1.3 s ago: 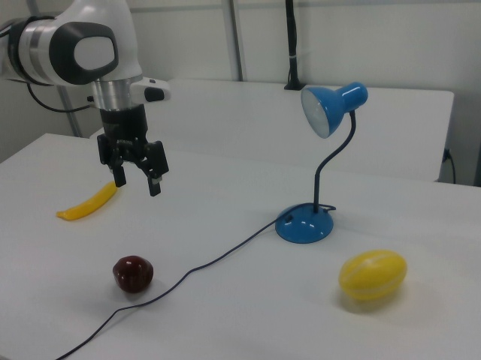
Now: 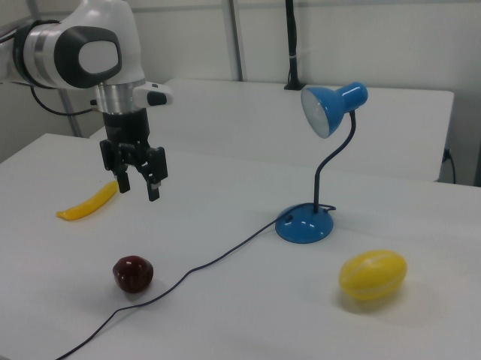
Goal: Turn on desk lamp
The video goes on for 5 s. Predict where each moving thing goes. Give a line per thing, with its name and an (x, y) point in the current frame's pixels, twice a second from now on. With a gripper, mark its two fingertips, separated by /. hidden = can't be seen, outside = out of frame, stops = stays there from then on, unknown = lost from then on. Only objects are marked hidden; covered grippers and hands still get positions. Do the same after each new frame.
black robot gripper: (125, 191)/(153, 200) (139, 192)/(146, 194) (187, 191)/(190, 191) (228, 194)/(231, 193) (265, 197)/(268, 196) (288, 203)/(291, 201) (289, 211)/(292, 210) (289, 218)/(292, 217) (289, 218)/(292, 216) (284, 211)/(287, 210) (279, 204)/(282, 203)

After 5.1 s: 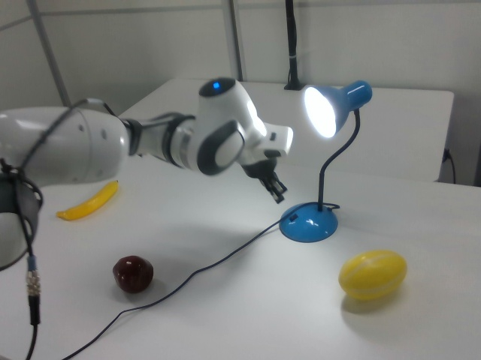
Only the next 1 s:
black robot gripper: (278, 202)/(281, 201) (218, 186)/(232, 191) (159, 171)/(184, 180)

